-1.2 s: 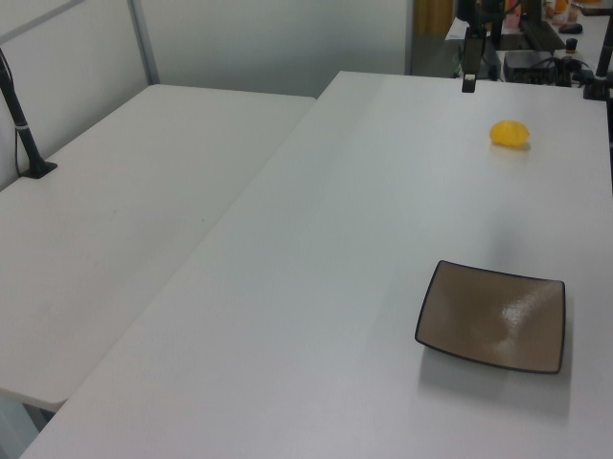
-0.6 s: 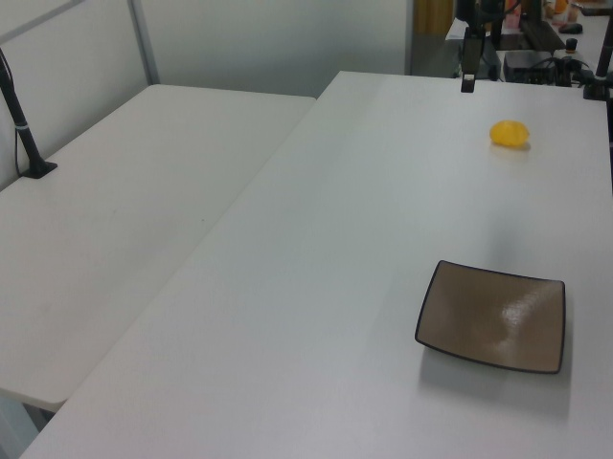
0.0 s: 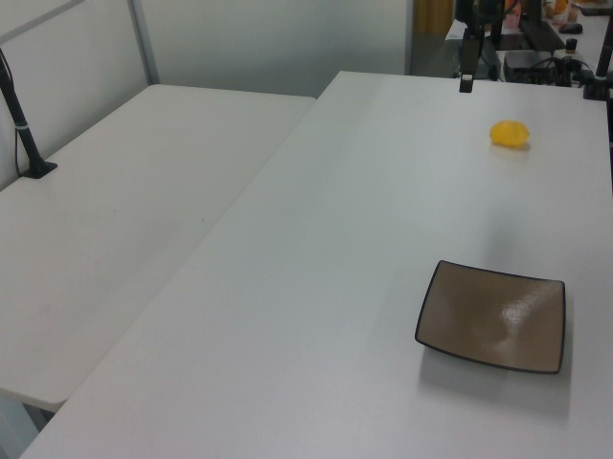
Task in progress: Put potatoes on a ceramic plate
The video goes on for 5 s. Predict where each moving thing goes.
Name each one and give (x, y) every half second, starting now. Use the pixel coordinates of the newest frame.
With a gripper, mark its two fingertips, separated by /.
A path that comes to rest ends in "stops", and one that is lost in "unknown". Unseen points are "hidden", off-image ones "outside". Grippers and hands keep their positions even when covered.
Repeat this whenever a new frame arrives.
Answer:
yellow potato: (509, 134) (509, 134) (509, 134) (509, 134) (509, 134) (509, 134) (509, 134) (510, 135) (512, 118) (516, 86) (514, 80)
gripper: (470, 75)/(465, 93) (481, 61)/(472, 77) (514, 35)/(497, 51) (526, 45)/(506, 60) (525, 83)/(508, 100) (510, 111)/(504, 128) (507, 118)/(504, 138) (510, 128)/(508, 148) (511, 126)/(510, 140) (510, 79)/(511, 92) (513, 73)/(518, 85)

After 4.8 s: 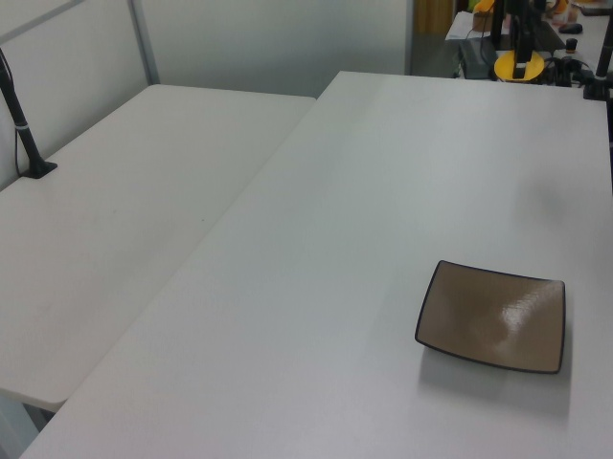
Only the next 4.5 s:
yellow potato: (519, 66) (509, 96) (503, 164) (481, 225) (478, 272) (498, 303) (493, 315) stops
gripper: (514, 67)/(517, 79) (502, 97)/(508, 111) (498, 163)/(502, 181) (478, 225)/(476, 246) (477, 269)/(472, 293) (481, 274)/(476, 304) (468, 221)/(455, 250) (474, 135)/(451, 154) (483, 93)/(457, 108) (474, 73)/(464, 89)

